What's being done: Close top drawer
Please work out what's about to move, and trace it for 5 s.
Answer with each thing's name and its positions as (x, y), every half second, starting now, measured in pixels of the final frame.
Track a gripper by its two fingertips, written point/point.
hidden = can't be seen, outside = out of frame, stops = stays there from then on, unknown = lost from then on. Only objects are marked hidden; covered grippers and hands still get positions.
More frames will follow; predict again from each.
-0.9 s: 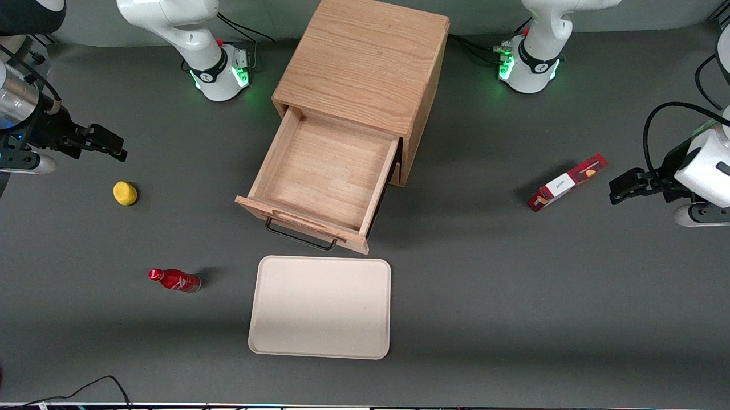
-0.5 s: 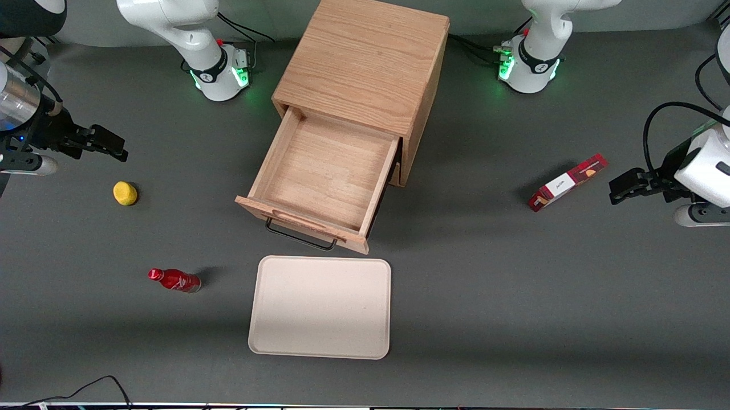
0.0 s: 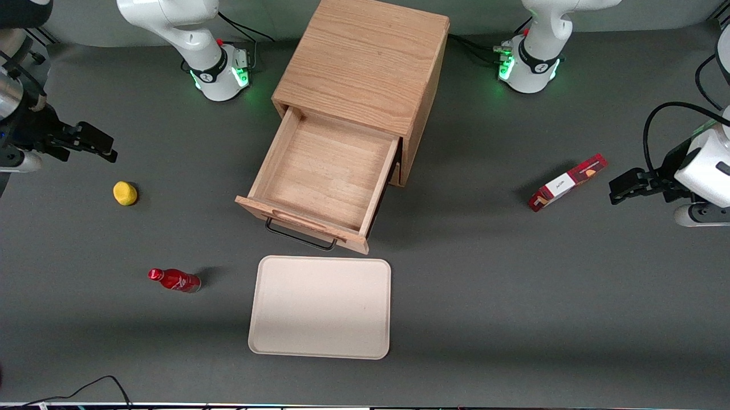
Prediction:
gripper: (71, 158)/(115, 159) (57, 164)/(105, 161) (105, 187)/(154, 172) (163, 216)/(209, 194) (209, 246)/(243, 212) (235, 255)/(259, 220) (253, 265)/(273, 232) (264, 264)/(284, 233) (272, 264)/(292, 233) (274, 263)/(294, 233) (282, 259)/(301, 229)

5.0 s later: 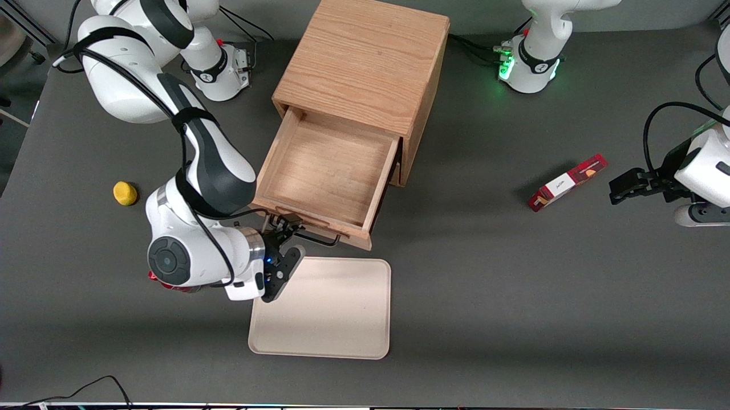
wooden top drawer: (326, 172) (332, 157) (337, 142) (342, 128) (348, 111) (354, 94) (357, 87) stops
gripper: (284, 258)/(303, 228) (296, 247)/(313, 216) (302, 226)/(318, 194) (306, 212)/(321, 180) (312, 195)/(328, 163) (323, 180)/(339, 149) (328, 170)/(345, 139) (328, 166)/(346, 137) (316, 142)/(339, 109) (166, 104)/(211, 84) (46, 107)/(96, 104)

